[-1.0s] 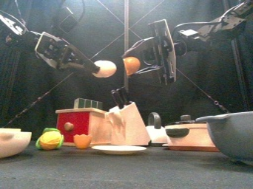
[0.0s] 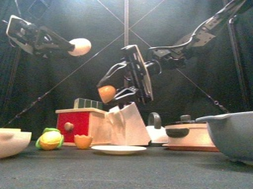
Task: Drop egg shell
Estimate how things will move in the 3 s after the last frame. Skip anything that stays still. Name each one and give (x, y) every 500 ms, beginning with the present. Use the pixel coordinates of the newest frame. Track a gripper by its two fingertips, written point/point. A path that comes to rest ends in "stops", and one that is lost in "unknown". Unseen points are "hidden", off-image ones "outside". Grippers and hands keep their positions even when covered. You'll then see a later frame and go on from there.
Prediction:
orange eggshell half: (107, 94) (98, 99) (90, 104) (87, 111) (86, 118) (84, 125) (82, 129)
right gripper: (98, 87)/(112, 99) (90, 93)/(104, 104) (81, 99)/(96, 109) (78, 107)/(94, 115) (77, 115)/(93, 122) (76, 118)/(92, 125) (75, 118)/(91, 126)

